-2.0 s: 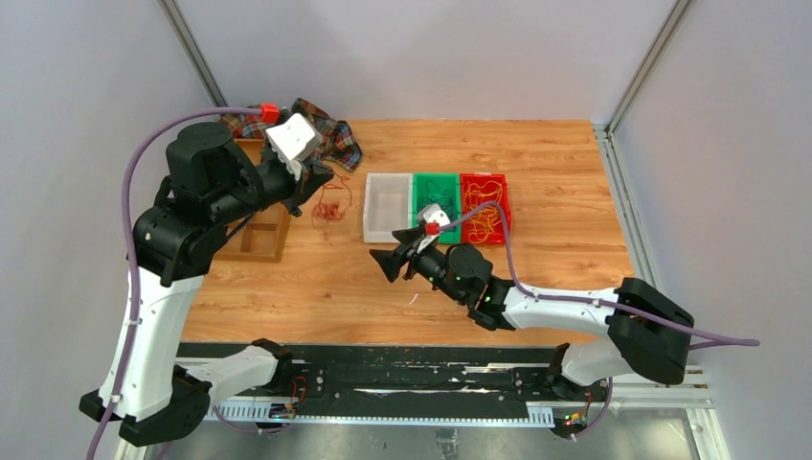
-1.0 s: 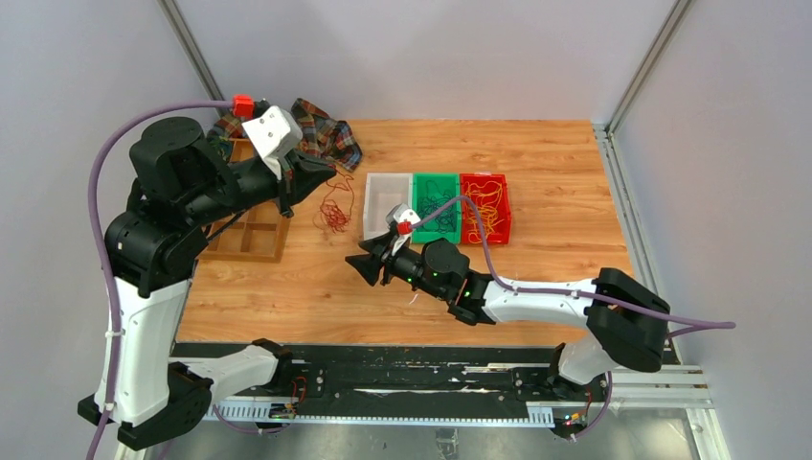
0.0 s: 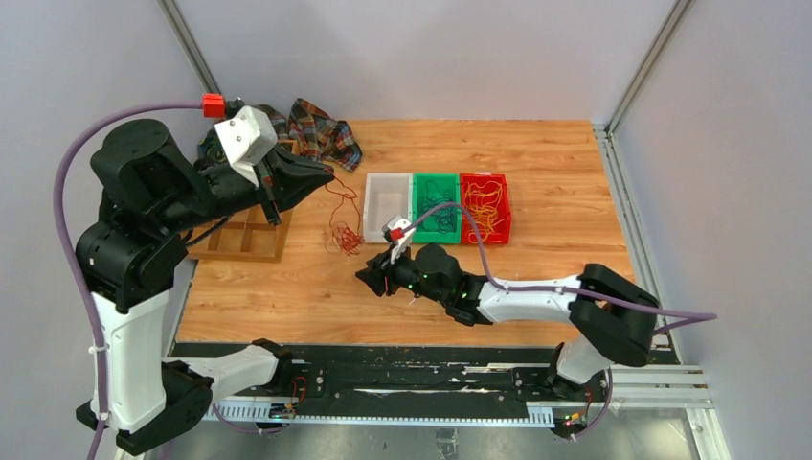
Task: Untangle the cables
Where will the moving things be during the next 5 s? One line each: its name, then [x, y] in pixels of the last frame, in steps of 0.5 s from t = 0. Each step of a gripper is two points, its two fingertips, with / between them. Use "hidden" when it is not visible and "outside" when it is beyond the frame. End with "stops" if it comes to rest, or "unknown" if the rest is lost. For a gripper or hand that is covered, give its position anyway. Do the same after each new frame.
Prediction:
long knotted red cable: [344, 231] [344, 259] [356, 263] [361, 258] [364, 248] [386, 245] [413, 245] [388, 243] [295, 254] [351, 272] [358, 281]
short thin red cable: [343, 216] [344, 236] [350, 233] [348, 226] [342, 217] [356, 212] [375, 210] [356, 210] [302, 234] [337, 240] [342, 245]
robot's left gripper: [335, 172]/[335, 172] [336, 178]/[336, 178] [338, 174]/[338, 174] [328, 172]/[328, 172] [275, 122]/[275, 122] [289, 132]/[290, 132] [249, 98]/[249, 98] [247, 89]/[247, 89] [307, 149]/[307, 149] [305, 161]/[305, 161] [312, 169]/[312, 169]
robot's right gripper: [356, 273]/[365, 264] [356, 265]/[373, 247] [354, 268]/[367, 255] [355, 270]/[365, 261] [372, 282]/[383, 275] [389, 267]/[391, 266] [446, 272]/[446, 272] [462, 290]/[470, 290] [401, 281]/[418, 270] [370, 288]/[385, 276] [380, 279]/[381, 279]

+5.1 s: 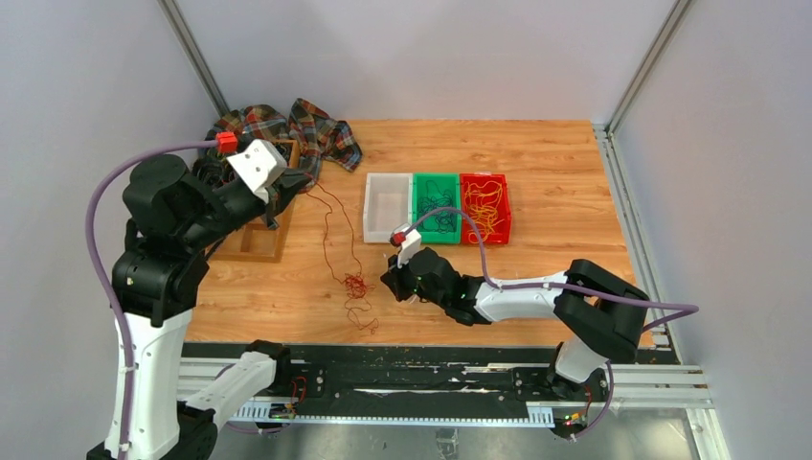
long knotted red cable: [354, 282] [346, 286] [346, 290] [344, 292] [350, 291] [348, 292] [346, 285] [358, 272] [365, 274] [397, 260] [422, 256]
short thin red cable: [340, 247] [333, 252] [325, 260] [329, 281] [337, 289] [337, 290] [341, 283] [354, 271] [357, 271] [358, 260] [343, 231]
robot's left gripper: [313, 173]/[313, 173] [304, 185]/[304, 185] [288, 202]/[288, 202] [302, 223]/[314, 243] [336, 260]/[338, 273] [344, 267]/[345, 281] [347, 267]/[347, 267] [351, 259]/[351, 259] [353, 262]/[353, 262] [337, 253]/[337, 253] [298, 222]/[298, 222]
robot's right gripper: [381, 277]/[382, 277] [370, 290]/[382, 280] [357, 289]/[364, 282] [356, 286]/[356, 286] [356, 278]/[356, 278] [345, 272]/[346, 271] [347, 268]/[349, 266] [372, 268]/[384, 250] [369, 252]/[370, 251] [417, 232]/[418, 232] [447, 231]/[448, 230]

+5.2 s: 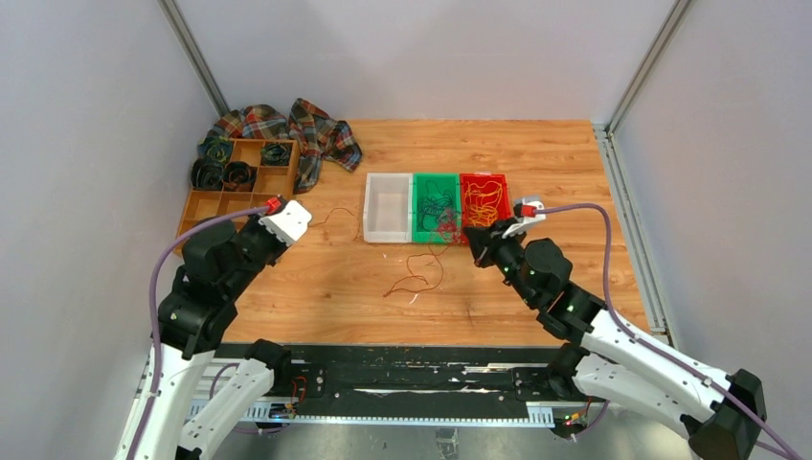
long knotted red cable: [429, 255] [492, 254] [456, 251] [447, 260] [444, 273] stops
short thin red cable: [337, 220] hidden hidden hidden hidden hidden [232, 272] stops
robot's left gripper: [285, 214]/[285, 214] [245, 176]/[245, 176] [300, 235]/[305, 240] [278, 214]/[286, 221] [242, 222]/[259, 231] [225, 239]/[242, 249] [220, 240]/[234, 248] [214, 245]/[227, 251] [220, 244]/[231, 248] [221, 246]/[226, 247] [235, 232]/[235, 232]
robot's right gripper: [466, 226]/[467, 225] [518, 225]/[519, 225] [462, 227]/[462, 227] [450, 245]/[451, 245] [449, 257]/[450, 257] [446, 262]/[447, 261] [446, 258]/[447, 257] [449, 257]/[450, 257] stops

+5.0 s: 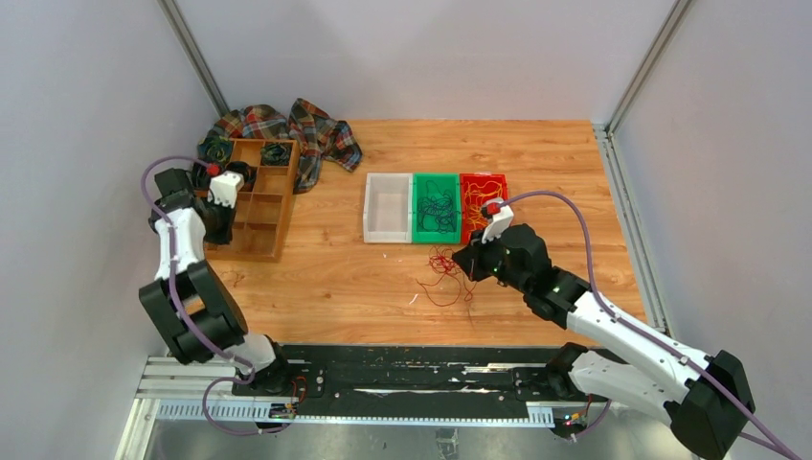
short thin red cable: [236, 272] hidden hidden [373, 175] [392, 191] [388, 206] [389, 211] [388, 214] [386, 215] hidden hidden
robot's left gripper: [233, 237]/[233, 237] [264, 144]/[264, 144] [321, 116]/[321, 116] [372, 148]/[372, 148] [389, 159]/[389, 159] [385, 193]/[385, 193] [386, 192]/[386, 192] [388, 176]/[398, 193] [388, 171]/[400, 199] [411, 242]/[413, 272] [427, 219]/[431, 239]
robot's right gripper: [454, 255]/[454, 255] [459, 259]/[460, 259] [464, 264]/[464, 264] [465, 266]/[466, 266] [468, 265]/[468, 265] [467, 265]/[468, 265] [470, 266]/[471, 266] [472, 264]/[473, 264] [470, 258]/[470, 258] [456, 240]/[457, 240] [443, 234]/[444, 234]

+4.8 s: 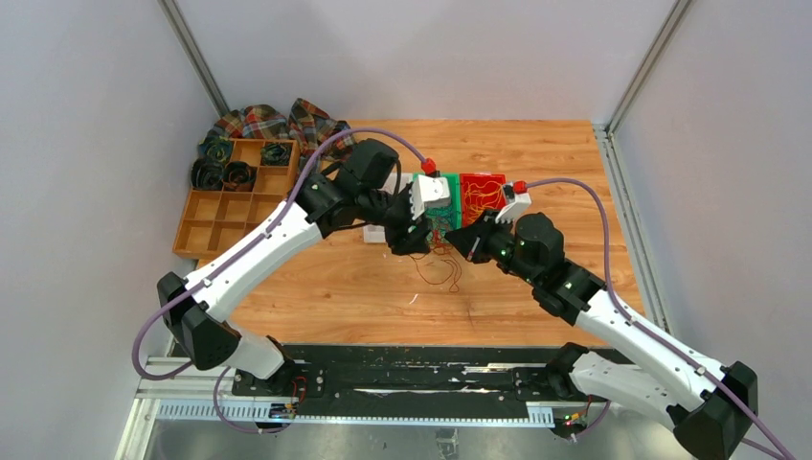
long knotted red cable: [439, 260] [434, 259] [431, 257] [425, 255] [398, 251] [367, 241] [397, 241] [359, 237] [360, 243] [353, 234] [350, 224]
robot's left gripper: [428, 228]/[431, 251] [424, 225]/[428, 241] [408, 218]/[408, 218] [395, 191]/[395, 191] [376, 153]/[376, 153] [375, 149]/[375, 149] [362, 139]/[362, 139] [361, 109]/[361, 109] [329, 65]/[329, 65] [286, 2]/[286, 2] outside
robot's right gripper: [447, 234]/[447, 234] [442, 234]/[442, 234] [446, 232]/[446, 232] [449, 246]/[450, 246] [440, 248]/[462, 240] [375, 233]/[392, 206] [363, 216]/[366, 212] [364, 251]/[367, 248] [368, 262]/[372, 258] [365, 263]/[382, 243] [349, 248]/[353, 243]

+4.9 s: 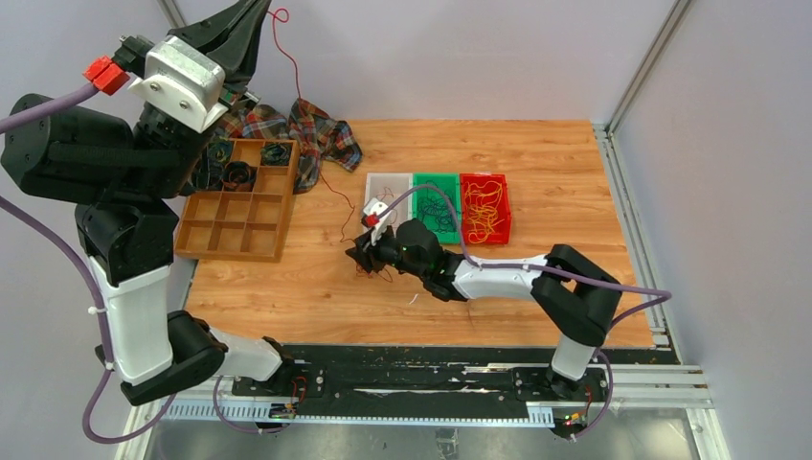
long knotted red cable: [348, 222] [368, 239] [380, 246] [388, 248] [400, 255] [397, 249] [395, 246] [396, 246] [387, 241] [365, 238] [357, 248]
robot's left gripper: outside [319, 125]/[319, 125] [360, 213]/[361, 214] [373, 205]/[378, 211] [371, 198]/[371, 198] [371, 187]/[371, 187] [367, 188]/[367, 188] [358, 172]/[358, 172] [365, 154]/[365, 154] [338, 119]/[338, 119] [301, 71]/[301, 71]
robot's right gripper: [346, 250]/[353, 241] [364, 204]/[365, 203] [370, 187]/[370, 186] [362, 180]/[363, 179] [356, 183]/[357, 182] [362, 185]/[377, 168] [361, 187]/[375, 165] [369, 218]/[386, 196] [347, 234]/[357, 217] [355, 248]/[358, 244] [373, 278]/[377, 275]

